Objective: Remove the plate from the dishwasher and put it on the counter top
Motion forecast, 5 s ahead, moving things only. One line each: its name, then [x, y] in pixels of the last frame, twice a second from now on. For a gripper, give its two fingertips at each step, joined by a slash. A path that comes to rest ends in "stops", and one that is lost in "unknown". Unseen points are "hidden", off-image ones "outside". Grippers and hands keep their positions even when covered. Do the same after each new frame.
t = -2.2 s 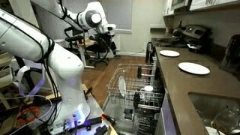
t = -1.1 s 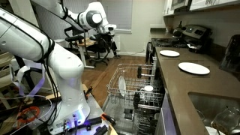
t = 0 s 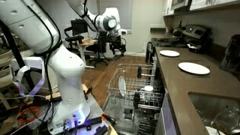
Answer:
gripper: [122, 57]/[115, 55] [121, 63]/[113, 61] [121, 68]/[114, 66] [122, 70]/[114, 68] [122, 73]/[115, 71] [124, 76]/[116, 75] [126, 79]/[119, 79] [125, 80]/[121, 79] [123, 80]/[121, 79] stops

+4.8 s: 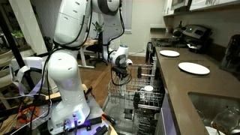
gripper: [122, 80]/[120, 79] [122, 80]/[121, 80] [123, 79]/[121, 78] [124, 77]/[123, 76] [126, 77]/[120, 75] [125, 76]/[117, 73] [123, 77]/[116, 75] [122, 79]/[117, 77] [120, 80]/[118, 79] [120, 81]/[119, 80] [121, 80]/[121, 80]

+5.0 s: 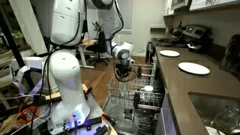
gripper: [121, 80]/[121, 80] [121, 78]/[120, 78] [123, 75]/[121, 74] [128, 71]/[121, 70] [128, 71]/[120, 70] [128, 72]/[119, 71] [127, 74]/[118, 73] [125, 76]/[116, 74] [122, 80]/[116, 78] [121, 81]/[118, 81] [121, 81]/[120, 80]

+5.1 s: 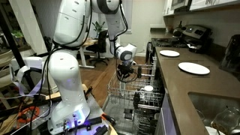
gripper: [122, 81]/[120, 80] [121, 80]/[120, 79] [122, 78]/[121, 77] [123, 76]/[121, 75] [124, 76]/[118, 74] [125, 76]/[116, 73] [125, 76]/[117, 73] [124, 78]/[116, 75] [124, 79]/[116, 76] [122, 80]/[116, 78] [120, 81]/[119, 80]

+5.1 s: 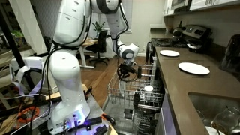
gripper: [120, 80]/[119, 80] [123, 80]/[122, 80] [123, 80]/[122, 79] [122, 78]/[121, 77] [122, 77]/[121, 76] [124, 76]/[119, 74] [125, 77]/[117, 74] [125, 81]/[116, 77] [125, 83]/[117, 80] [122, 84]/[118, 82] [122, 84]/[121, 83]

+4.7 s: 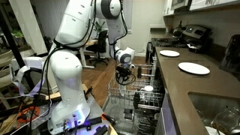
white plate: [122, 85] [122, 84] [122, 82] [122, 81] [123, 80] [123, 78] [124, 78] [126, 77] [127, 76] [128, 76] [131, 75]
gripper: [122, 84]/[119, 83] [123, 83]/[122, 83] [123, 82]/[122, 82] [123, 81]/[122, 80] [123, 80]/[122, 79] [125, 77]/[123, 77] [125, 76]/[124, 75] [127, 73]/[126, 73] [128, 72]/[127, 72] [128, 73]/[127, 72] [132, 72]/[131, 71]

